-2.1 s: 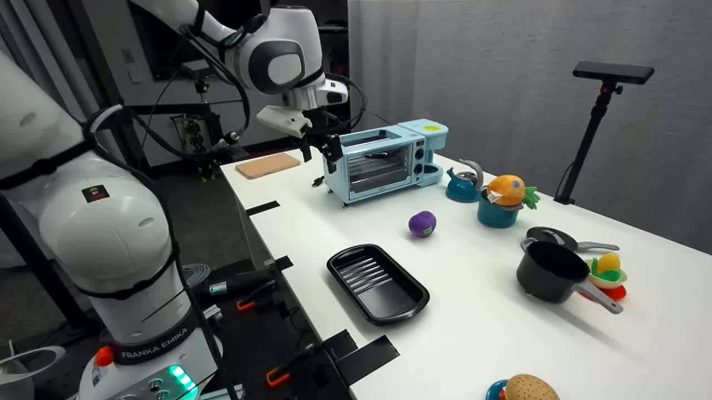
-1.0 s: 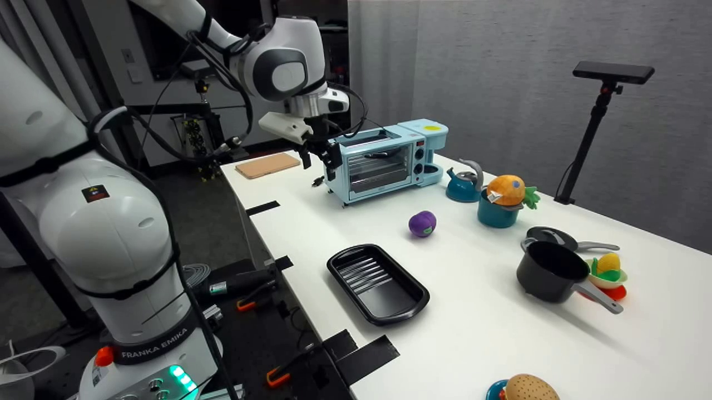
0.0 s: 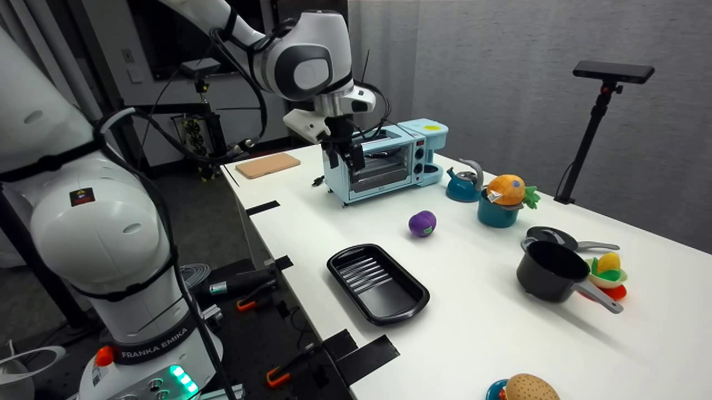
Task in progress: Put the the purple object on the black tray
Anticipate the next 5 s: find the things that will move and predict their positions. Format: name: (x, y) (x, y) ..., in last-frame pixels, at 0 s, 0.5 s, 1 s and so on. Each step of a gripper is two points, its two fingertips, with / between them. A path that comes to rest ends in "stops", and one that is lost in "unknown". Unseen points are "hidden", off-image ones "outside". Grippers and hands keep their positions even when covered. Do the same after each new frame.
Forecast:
gripper: (355, 180)/(335, 167) (369, 177)/(351, 164) (388, 179)/(372, 166) (403, 189)/(389, 173) (408, 199)/(394, 184) (418, 207)/(403, 192) (426, 214)/(411, 200) (434, 219)/(418, 205) stops

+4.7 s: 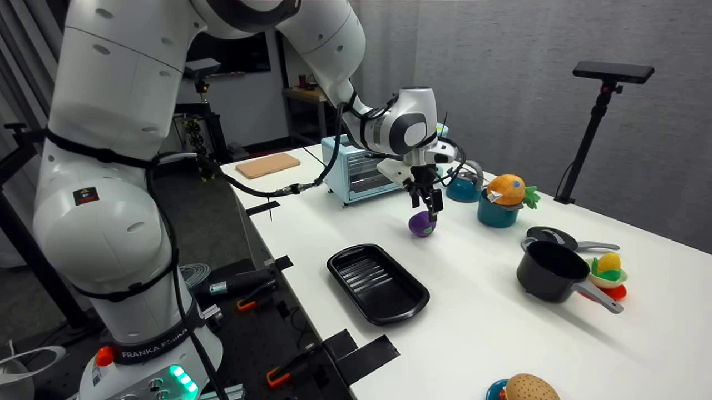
purple plush fruit: (422, 223) (422, 223) (420, 223) (419, 223) (419, 222) (418, 220) (414, 214) (403, 209) (393, 211) (385, 216) (381, 218)
gripper: (433, 220)/(416, 207) (429, 222)/(414, 209) (423, 221)/(408, 207) (423, 222)/(408, 208) (421, 222)/(409, 211) (418, 220)/(414, 216) (415, 215)/(412, 213) (402, 209)/(400, 207) (390, 211)/(388, 209) (384, 217)/(382, 215) (378, 222)/(375, 218)

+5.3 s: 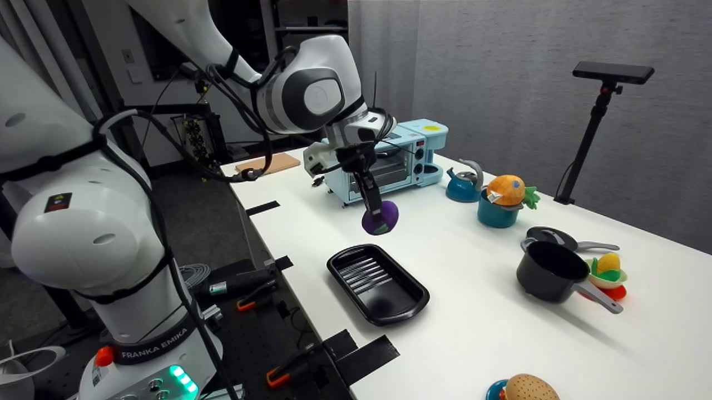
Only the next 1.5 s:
purple plush fruit: (379, 218) (315, 271) (285, 291) (258, 308)

